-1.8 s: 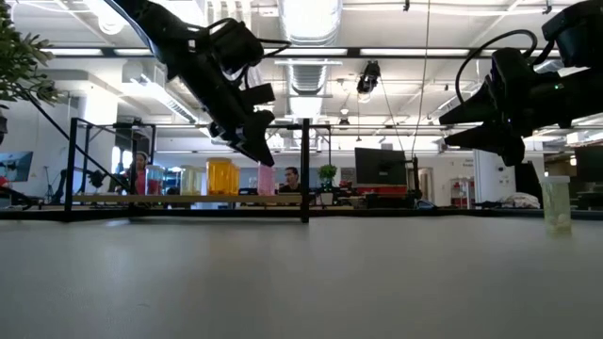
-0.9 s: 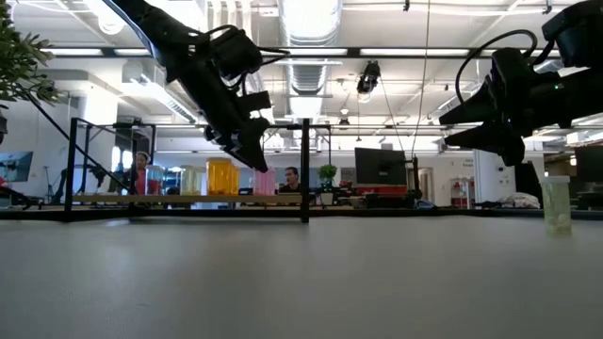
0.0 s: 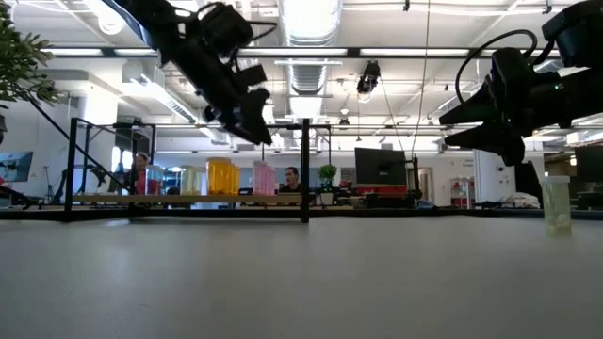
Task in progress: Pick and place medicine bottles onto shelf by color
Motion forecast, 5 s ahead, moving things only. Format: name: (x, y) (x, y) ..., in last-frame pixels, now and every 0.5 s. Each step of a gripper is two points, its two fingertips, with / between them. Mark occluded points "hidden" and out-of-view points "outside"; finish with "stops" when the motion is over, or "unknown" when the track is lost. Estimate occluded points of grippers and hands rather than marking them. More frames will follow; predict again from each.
robot's left gripper: (258, 143)/(268, 143) (268, 97)/(278, 91) (304, 20)/(310, 4) outside outside outside outside outside outside stops
robot's right gripper: (439, 118)/(444, 137) (439, 118)/(444, 137) (439, 119)/(444, 137) (436, 97)/(440, 118) (443, 36)/(436, 69) (461, 85)/(467, 109) (523, 98)/(534, 122) (531, 146)/(544, 158) (540, 169)/(550, 176) (550, 189)/(558, 191) (550, 193)/(555, 196)

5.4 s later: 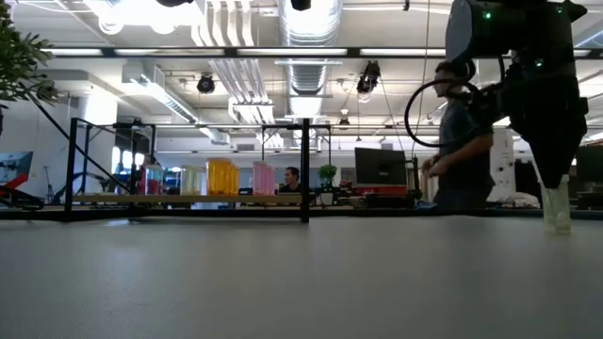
pale yellow medicine bottle: (556, 204) (475, 195) (394, 186) (327, 188) (286, 201) (267, 204) stops
robot's right gripper: (549, 193)/(553, 196) (516, 176)/(522, 182) (401, 153)/(410, 161) (309, 174)/(321, 180) (272, 194)/(286, 198) (250, 193)/(263, 197) (255, 194)/(268, 197) (254, 194)/(270, 197) (261, 162)/(282, 169) (338, 149)/(347, 146) (423, 110)/(421, 117)

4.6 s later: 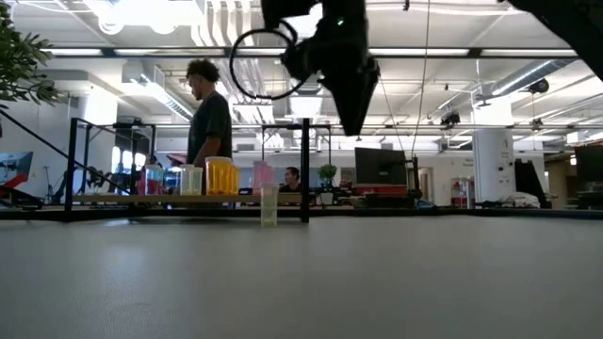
robot's right gripper: (346, 144)/(353, 142) (458, 101)/(456, 113) outside outside outside outside outside outside outside outside outside

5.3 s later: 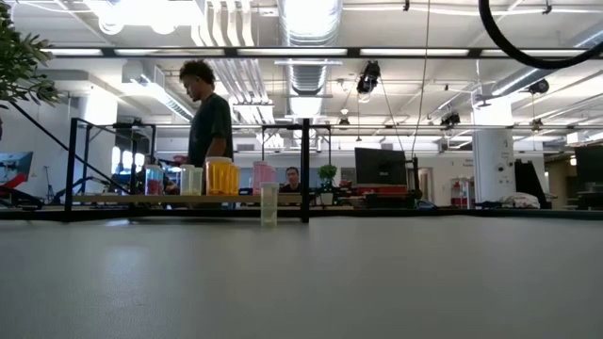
robot's right gripper: outside outside outside outside outside outside outside outside (408, 30)/(416, 46) outside outside

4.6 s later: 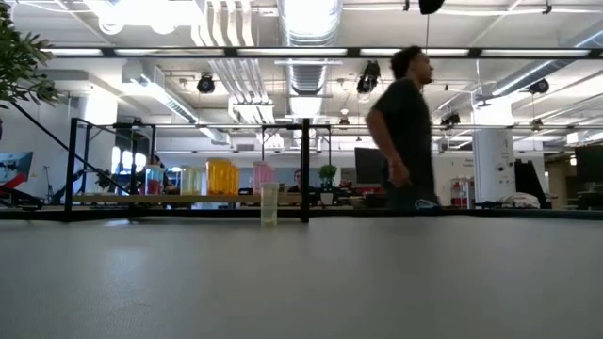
blue medicine bottle: hidden hidden hidden hidden hidden hidden hidden hidden hidden (211, 85) (123, 121)
robot's left gripper: outside outside outside outside outside outside outside outside (288, 23)/(294, 17) (226, 81)/(231, 74) (95, 112)/(94, 109)

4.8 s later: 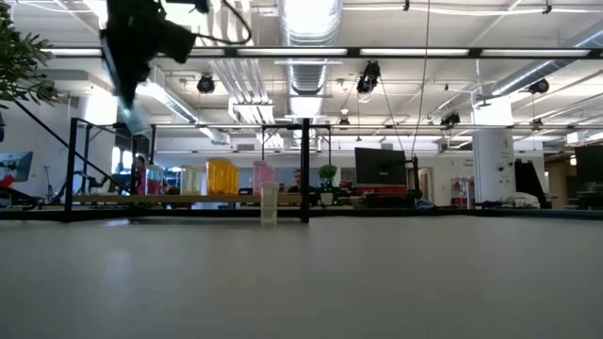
blue medicine bottle: (132, 112) (109, 134) (86, 156) (70, 175) (78, 184) (87, 193) (94, 201) stops
robot's left gripper: (134, 104)/(136, 99) (90, 134)/(86, 132) (104, 152)/(101, 151) (60, 167)/(53, 165) (74, 186)/(67, 186) (87, 191)/(81, 190) (89, 192)/(83, 192) (80, 196)/(74, 196) (96, 199)/(91, 198) (106, 196)/(98, 195) (136, 171)/(134, 168)

